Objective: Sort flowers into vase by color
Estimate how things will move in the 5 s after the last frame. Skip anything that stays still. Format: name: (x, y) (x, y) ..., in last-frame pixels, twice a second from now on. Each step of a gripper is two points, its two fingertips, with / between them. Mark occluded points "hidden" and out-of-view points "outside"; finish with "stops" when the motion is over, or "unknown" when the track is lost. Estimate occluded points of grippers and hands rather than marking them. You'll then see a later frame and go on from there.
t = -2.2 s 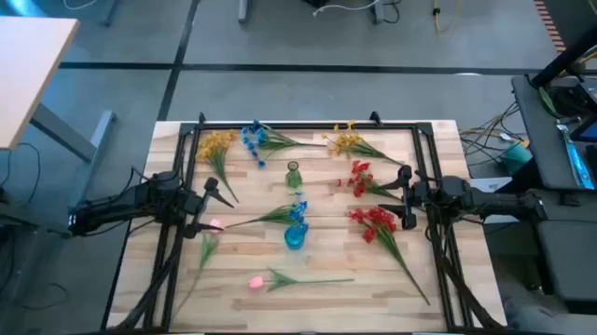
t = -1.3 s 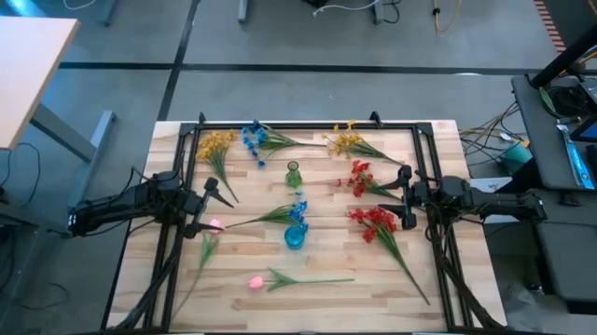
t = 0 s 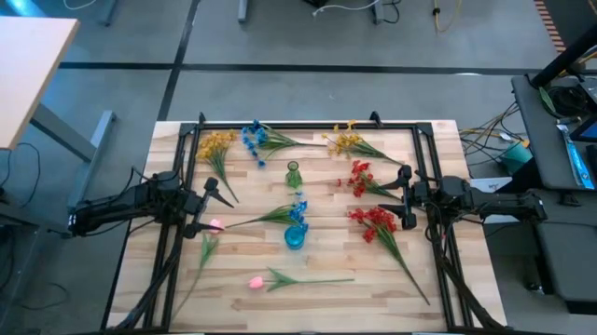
robot's left gripper: (233, 209)/(224, 230) (196, 205)/(182, 229) (206, 207)/(190, 230) (205, 189)/(189, 212) (244, 185)/(241, 196) (247, 203)/(247, 206) (246, 223)/(245, 222) (260, 205)/(259, 216) (264, 203)/(262, 218) (266, 206)/(262, 221) (269, 208)/(267, 222)
robot's right gripper: (376, 206)/(375, 191) (381, 200)/(377, 190) (371, 201)/(373, 193) (379, 208)/(388, 203) (393, 234)/(403, 229) (398, 241)/(409, 235) (394, 239)/(405, 233) (393, 242)/(403, 234) (383, 248)/(398, 238) (385, 251)/(400, 240) (386, 249)/(389, 247)

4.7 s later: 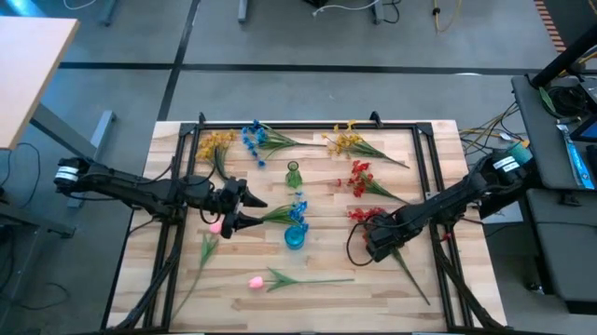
red flower bunch: (382, 235) (382, 236) (381, 237) (367, 211) (361, 183) (353, 156) (325, 130) (311, 121) (305, 127) (298, 132) (296, 133)
robot's right gripper: (383, 251)/(395, 243) (387, 248)/(387, 248) (387, 251)/(387, 250) (368, 228)/(369, 227) (343, 206)/(343, 205) (335, 142)/(336, 141) (307, 128)/(307, 127) (300, 130)/(301, 129) (296, 136)/(296, 135) (291, 143)/(292, 141) (290, 145)/(293, 140)

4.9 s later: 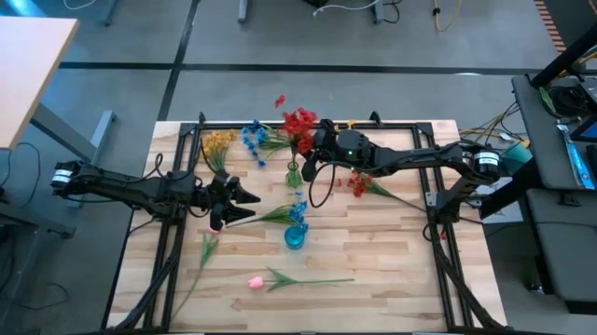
red flower bunch: (297, 132) (293, 139) (283, 137) (282, 136) stops
yellow flower bunch: (217, 155) (217, 155) (217, 155) (217, 155) (217, 155) (217, 155) (217, 155) (217, 155) (220, 155) (220, 146) (218, 132)
robot's left gripper: (260, 201)/(256, 214) (260, 201)/(256, 214) (256, 198)/(259, 207) (231, 185)/(243, 189) (226, 174)/(239, 173) (217, 172)/(232, 171) (214, 172)/(229, 172) (217, 172)/(229, 172) (222, 172)/(223, 172) (220, 170)/(221, 170) (218, 150)/(218, 150)
robot's right gripper: (291, 144)/(292, 141) (292, 152)/(298, 141) (304, 159)/(313, 142) (315, 163)/(323, 146) (314, 171)/(321, 152) (315, 181)/(320, 162) (322, 183)/(326, 164) stops

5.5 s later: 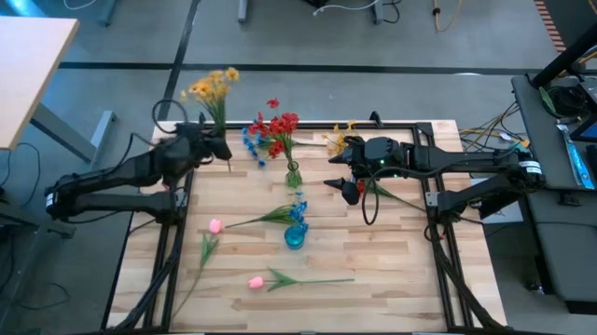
yellow flower bunch: (214, 102) (215, 119) (248, 190) (265, 208) (278, 211) (290, 213) (291, 214) (287, 215) (289, 216) (296, 214) (302, 209)
robot's left gripper: (223, 126)/(223, 126) (234, 143)/(234, 143) (263, 212)/(263, 212) (292, 236)/(292, 236) (301, 226)/(301, 226) (301, 221)/(301, 221) (301, 221)/(301, 222) (299, 220)/(299, 224) (297, 218)/(297, 227) (289, 216)/(289, 230) (274, 218)/(275, 231)

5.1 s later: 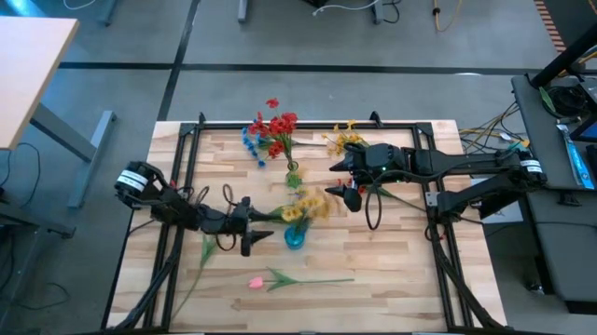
blue flower bunch: (282, 216) (282, 216) (282, 216) (282, 215) (280, 211) (272, 193) (258, 175) (259, 178) (288, 180) (307, 180) (310, 173)
robot's left gripper: (273, 220)/(274, 232) (270, 220)/(271, 233) (269, 212)/(271, 226) (268, 213)/(269, 222) (268, 217)/(268, 217) (258, 197)/(258, 197) (252, 170)/(252, 171) (250, 174)/(250, 174) (284, 176)/(284, 176) (302, 178)/(302, 178) (299, 174)/(300, 176)
robot's right gripper: (326, 190)/(330, 171) (326, 190)/(330, 172) (326, 190)/(330, 172) (326, 190)/(331, 172) (327, 190)/(331, 172) (327, 190)/(331, 172) (326, 190)/(330, 171) (314, 184)/(313, 160) (298, 184)/(297, 158) (295, 187)/(292, 161) (294, 175)/(294, 173)

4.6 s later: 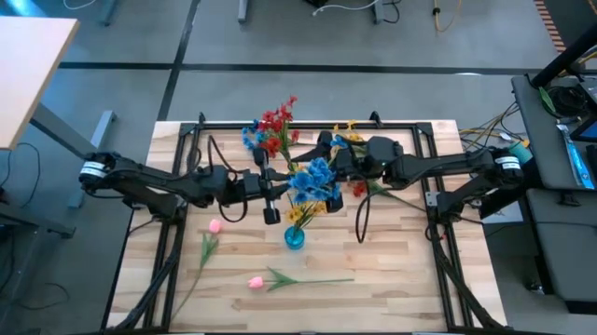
blue flower bunch: (311, 180) (310, 171) (324, 148) (339, 114) (323, 124) (309, 132) (302, 138) (298, 141) (296, 146) (296, 151) (298, 154)
robot's left gripper: (302, 178)/(302, 178) (299, 173)/(300, 177) (281, 157)/(286, 178) (253, 159)/(259, 179) (244, 173)/(250, 188) (233, 176)/(242, 189) (233, 176)/(242, 189) (233, 176)/(243, 189) (234, 175)/(244, 189) (233, 176)/(244, 190) (225, 193)/(237, 204)
robot's right gripper: (295, 185)/(292, 162) (294, 175)/(294, 174) (309, 151)/(309, 150) (326, 119)/(326, 118) (312, 129)/(312, 129) (301, 137)/(301, 136) (295, 141)/(296, 140) (293, 144)/(293, 144) (293, 149)/(294, 143) (295, 155)/(298, 143) (306, 160)/(310, 141)

